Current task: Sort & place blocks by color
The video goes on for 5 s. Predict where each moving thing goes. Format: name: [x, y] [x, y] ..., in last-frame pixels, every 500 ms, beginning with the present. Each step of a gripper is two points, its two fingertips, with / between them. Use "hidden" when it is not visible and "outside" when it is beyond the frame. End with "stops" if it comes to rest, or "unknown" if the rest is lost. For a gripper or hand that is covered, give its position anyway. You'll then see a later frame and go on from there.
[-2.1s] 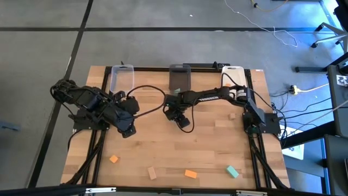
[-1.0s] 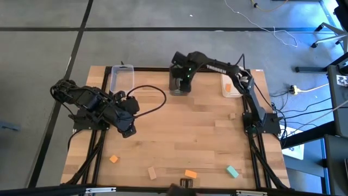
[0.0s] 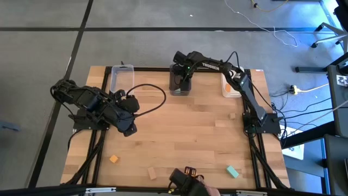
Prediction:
robot's left gripper: [137, 113]/[138, 116] [137, 113]/[139, 116] [128, 122]/[131, 124] [123, 124]/[125, 125] [122, 124]/[125, 125] [121, 125]/[124, 126] [121, 125]/[124, 126] [121, 126]/[124, 127] [120, 128]/[123, 129] [115, 123]/[123, 126] [116, 123]/[122, 125]
robot's right gripper: [183, 85]/[184, 79] [179, 82]/[180, 77] [185, 86]/[182, 78] [205, 103]/[197, 94] [202, 104]/[197, 95] [195, 99]/[192, 90] [193, 99]/[191, 90] [191, 98]/[189, 88] stops

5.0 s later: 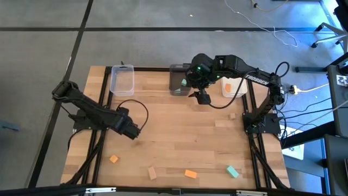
robot's left gripper: [116, 123]/[122, 125] [117, 121]/[124, 123] [117, 121]/[123, 121] [120, 122]/[127, 123] [121, 122]/[127, 123] [123, 123]/[127, 124] [136, 110]/[140, 112] [132, 87]/[136, 88] [127, 83]/[131, 83] [125, 86]/[129, 86] [125, 87]/[130, 86]
robot's right gripper: [189, 97]/[187, 87] [189, 97]/[186, 87] [188, 96]/[186, 87] [188, 96]/[186, 87] [188, 96]/[186, 87] [188, 96]/[186, 87] [188, 94]/[186, 84] [188, 88]/[187, 78] [188, 88]/[187, 78] [185, 86]/[184, 76] [185, 86]/[184, 76]

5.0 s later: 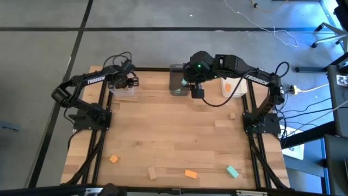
robot's left gripper: [125, 87]/[130, 86] [129, 80]/[134, 82] [131, 108]/[135, 112] [118, 136]/[122, 141] [110, 153]/[114, 158] [111, 158]/[116, 163] [109, 157]/[114, 161] [107, 154]/[112, 158] [110, 154]/[115, 157] [112, 155]/[117, 159] [112, 155]/[117, 159]
robot's right gripper: [185, 86]/[184, 76] [185, 87]/[184, 77] [185, 89]/[184, 79] [185, 89]/[184, 79] [184, 93]/[183, 83] stops

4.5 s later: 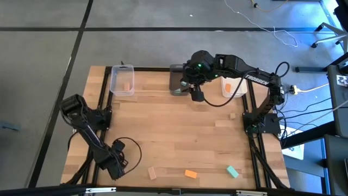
orange cube: hidden hidden hidden hidden hidden [158, 106] [161, 95] [162, 91] stops
robot's left gripper: [112, 155]/[117, 159] [112, 155]/[117, 159] [113, 155]/[116, 158] [120, 150]/[124, 153] [140, 127]/[143, 129] [161, 106]/[162, 109] [164, 93]/[164, 97] [164, 88]/[164, 92] stops
robot's right gripper: [182, 91]/[181, 82] [182, 91]/[181, 81] [182, 91]/[181, 81] [185, 93]/[184, 83] [197, 93]/[195, 83] [192, 94]/[190, 83] [179, 99]/[174, 88] [170, 98]/[166, 87] [167, 100]/[163, 89] [162, 100]/[158, 89] [160, 100]/[156, 89]

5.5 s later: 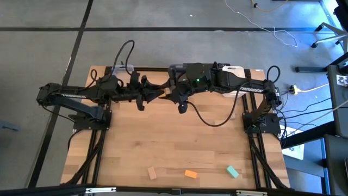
orange cube: [162, 93] [166, 91] [171, 90] [181, 84] [214, 71] hidden hidden hidden hidden hidden hidden
robot's left gripper: [164, 88]/[164, 91] [164, 88]/[164, 93] [164, 89]/[164, 94] [159, 89]/[159, 95] [156, 90]/[158, 95] [151, 81]/[153, 86] [150, 79]/[152, 85] [153, 82]/[156, 87] stops
robot's right gripper: [159, 97]/[156, 90] [159, 95]/[157, 88] [162, 94]/[161, 88] [177, 86]/[177, 79] [219, 71]/[223, 66] [235, 73]/[240, 70] [238, 83]/[243, 81] [232, 83]/[237, 82] [231, 90]/[235, 89] [228, 91]/[233, 90] [228, 90]/[232, 89]

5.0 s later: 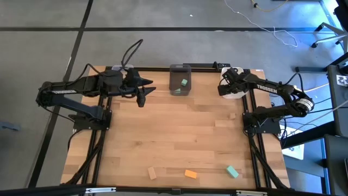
robot's left gripper: [153, 82]/[156, 88] [153, 82]/[156, 88] [153, 82]/[156, 88] [152, 84]/[154, 90] [145, 109]/[145, 114] [143, 135]/[141, 142] [146, 156]/[141, 161] [153, 165]/[148, 169] [154, 172]/[148, 176] stops
robot's right gripper: [228, 90]/[232, 89] [227, 90]/[232, 89] [226, 90]/[232, 89] [221, 87]/[229, 85] [211, 75]/[216, 68] [214, 87]/[215, 77] [219, 107]/[215, 96] [221, 111]/[216, 100] stops

